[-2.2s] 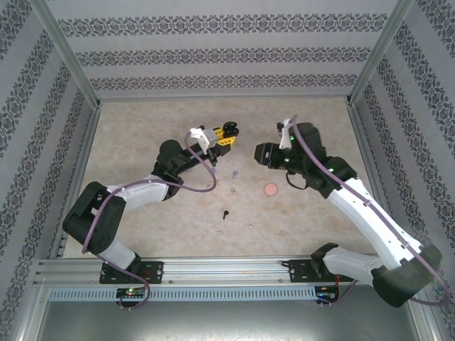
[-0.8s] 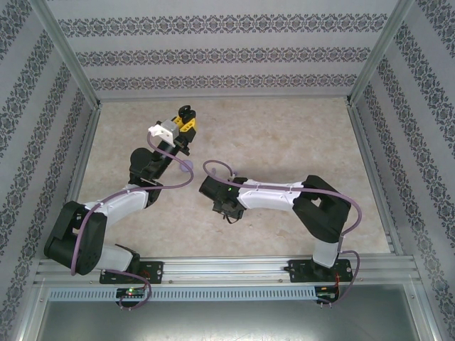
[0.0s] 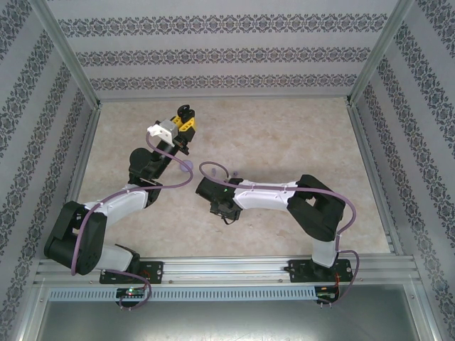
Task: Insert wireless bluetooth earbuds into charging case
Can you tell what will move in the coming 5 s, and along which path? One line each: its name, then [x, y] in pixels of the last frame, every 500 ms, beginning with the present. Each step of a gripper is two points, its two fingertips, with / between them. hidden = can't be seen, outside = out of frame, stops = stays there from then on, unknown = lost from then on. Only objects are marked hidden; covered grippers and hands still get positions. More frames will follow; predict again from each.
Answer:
black round charging case: [186, 113] [186, 114] [186, 114] [186, 114] [188, 115] [194, 118] [205, 123] [215, 127] stops
robot's left gripper: [189, 115]/[193, 118] [189, 117]/[193, 119] [189, 117]/[193, 119] [189, 117]/[193, 119] [190, 118]/[194, 120] [195, 121]/[198, 125] [207, 127]/[210, 131] [218, 130]/[220, 135] stops
robot's right gripper: [218, 209]/[228, 212] [219, 212]/[229, 215] [218, 211]/[227, 213] [221, 211]/[227, 213] [224, 209]/[228, 210] [235, 173]/[239, 174] [242, 120]/[246, 120] [228, 112]/[232, 111] [219, 116]/[223, 115] [218, 119]/[222, 118] [218, 121]/[221, 120]

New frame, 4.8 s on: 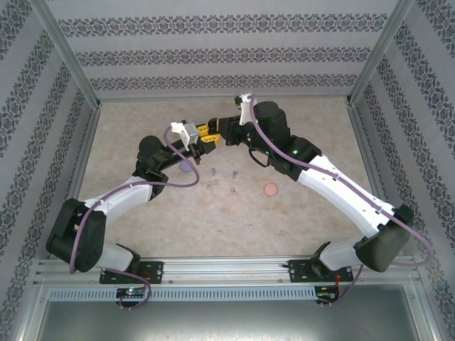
black round charging case: [215, 126] [215, 126] [215, 126] [217, 128] [222, 131] [233, 134] [246, 137] [253, 140] [252, 143] [250, 146] [250, 148]
robot's left gripper: [219, 130]/[221, 134] [218, 130]/[220, 134] [218, 129]/[220, 134] [219, 131]/[222, 135] [225, 134]/[227, 138] [230, 133]/[232, 137] [248, 131]/[251, 132] [254, 146]/[257, 144] [246, 151]/[254, 147] [237, 144]/[247, 141] [213, 130]/[225, 128]
robot's right gripper: [218, 120]/[221, 120] [216, 123]/[218, 122] [214, 122]/[226, 120] [228, 105]/[240, 105] [216, 109]/[217, 109] [244, 128]/[245, 128] [283, 150]/[293, 156] [283, 153]/[296, 160] [282, 155]/[298, 164] [278, 165]/[296, 172] [265, 183]/[284, 188]

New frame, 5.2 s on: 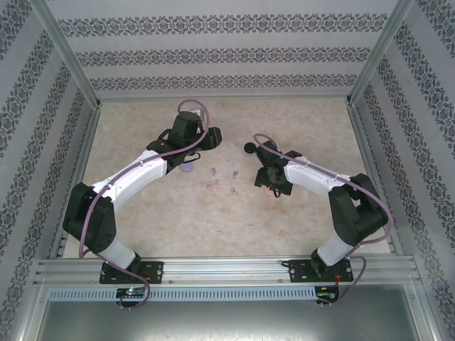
pink round charging case: [270, 190] [270, 190] hidden hidden hidden [252, 145] hidden hidden hidden hidden [237, 142]
robot's left gripper: [206, 136]/[219, 133] [198, 130]/[214, 129] [197, 130]/[214, 128] [196, 135]/[213, 132] [205, 151]/[219, 151] [225, 148]/[233, 152] [234, 144]/[240, 147] [236, 143]/[241, 145] [238, 141]/[241, 143] [239, 141]/[240, 142] [235, 143]/[236, 144]
robot's right gripper: [262, 182]/[281, 188] [261, 184]/[278, 189] [262, 186]/[277, 190] [264, 185]/[274, 189] [264, 160]/[273, 166] [251, 136]/[257, 146] [239, 133]/[244, 142] [235, 135]/[241, 144] [235, 135]/[241, 144] [233, 129]/[243, 144] [260, 123]/[272, 133]

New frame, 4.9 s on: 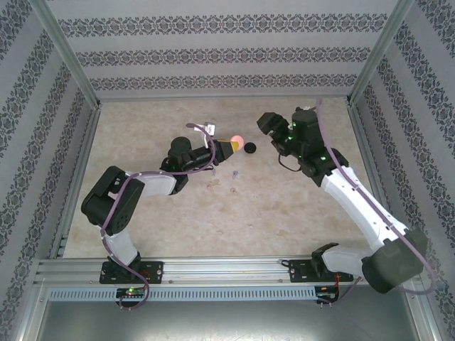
robot's right gripper: [259, 120]/[269, 133] [246, 148]/[257, 146] [241, 147]/[250, 145] [248, 143]/[256, 142] [248, 145]/[255, 144] [241, 146]/[246, 145] [240, 144]/[242, 143] [240, 146]/[243, 145] [240, 144]/[241, 144] [240, 143]/[240, 143] [247, 142]/[247, 142]

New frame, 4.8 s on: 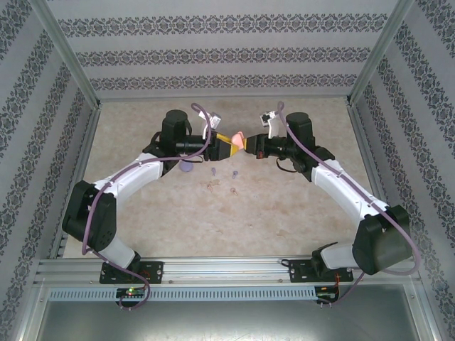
pink round charging case: [238, 141] [244, 146] [242, 151] [237, 152] [236, 152] [231, 148] [210, 136] [187, 127] [169, 116] [160, 114] [157, 112]
robot's left gripper: [234, 143]/[238, 148] [232, 140]/[235, 148] [235, 149]/[236, 155] [234, 152]/[235, 158] [234, 156]/[235, 159] [234, 156]/[234, 158] [213, 137]/[214, 140] [192, 132]/[195, 134] [171, 119]/[175, 120] [165, 116]/[169, 117] [162, 114]/[166, 116]
robot's right gripper: [242, 142]/[243, 141] [253, 145]/[253, 145] [244, 150]/[244, 149] [240, 150]/[240, 150] [239, 150]/[239, 150] [239, 149]/[245, 144] [248, 157]/[260, 154] [231, 172]/[244, 172] [209, 180]/[221, 178] [204, 186]/[214, 183] [203, 187]/[211, 183]

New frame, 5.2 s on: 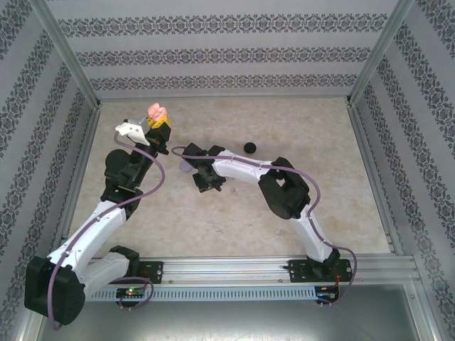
pink round charging case: [157, 112] [157, 112] [156, 112] [163, 115] [182, 124] [213, 130] [226, 127] [229, 127] stops
robot's left gripper: [161, 114]/[166, 115] [161, 114]/[165, 115] [161, 114]/[165, 115] [168, 118]/[172, 119] [185, 126]/[189, 129] [218, 136]/[221, 140] [231, 130]/[234, 134] [233, 130]/[236, 134] stops
robot's right gripper: [204, 187]/[212, 184] [205, 187]/[211, 184] [207, 186]/[210, 185] [210, 172]/[213, 171] [232, 126]/[235, 125] [237, 118]/[241, 116] [230, 123]/[233, 121] [227, 123]/[230, 121] [230, 122]/[231, 120] [229, 121]/[231, 120] [229, 124]/[230, 123]

